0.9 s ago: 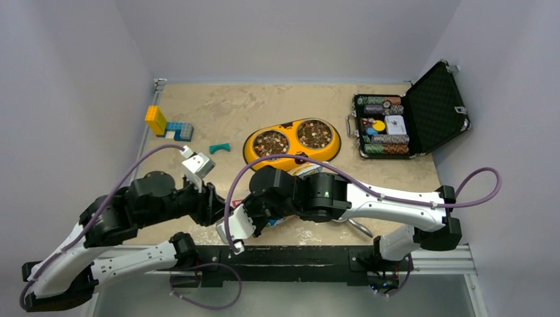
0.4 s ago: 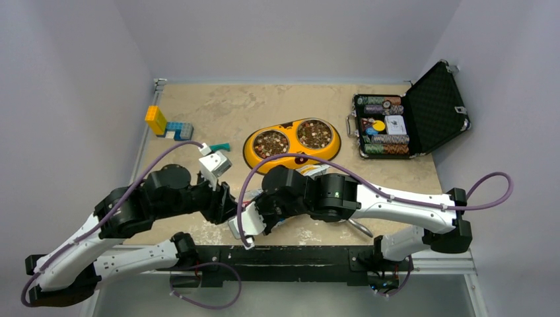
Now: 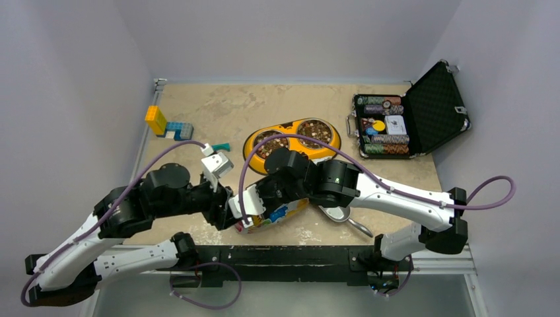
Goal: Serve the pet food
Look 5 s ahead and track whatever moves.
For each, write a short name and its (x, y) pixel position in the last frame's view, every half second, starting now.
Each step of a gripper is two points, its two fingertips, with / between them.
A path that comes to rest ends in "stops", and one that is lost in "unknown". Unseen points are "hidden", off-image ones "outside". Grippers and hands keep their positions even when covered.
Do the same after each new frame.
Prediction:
pet food bag: (275, 200) (273, 200) (272, 200) (267, 201) (265, 201) (263, 200) (262, 200) (262, 197) (262, 195) stops
robot's left gripper: (238, 201)/(249, 215) (246, 200)/(246, 200) (243, 197)/(243, 197) (239, 197)/(239, 197) (237, 197)/(237, 197) (235, 196)/(235, 196) stops
robot's right gripper: (248, 195)/(248, 195) (247, 195)/(247, 193) (248, 188)/(248, 188) (260, 180)/(260, 180) (267, 173)/(267, 172) (274, 162)/(274, 161) (279, 154)/(279, 154) (285, 148)/(285, 147) (287, 145)/(287, 145) (290, 142)/(290, 141) (295, 138)/(295, 138)

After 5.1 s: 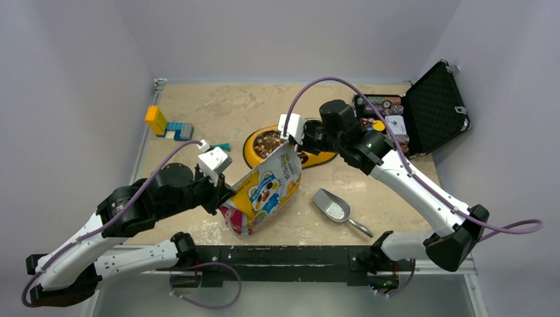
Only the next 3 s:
robot's left gripper: (235, 193)/(235, 193) (235, 194)/(235, 194) (227, 204)/(232, 209) (225, 200)/(234, 213) (218, 163)/(232, 174) (127, 126)/(145, 137) unknown
robot's right gripper: (296, 138)/(296, 136) (300, 135)/(300, 135) (326, 127)/(344, 108) (324, 150)/(343, 126) (324, 150)/(345, 126) (392, 106)/(431, 97) unknown

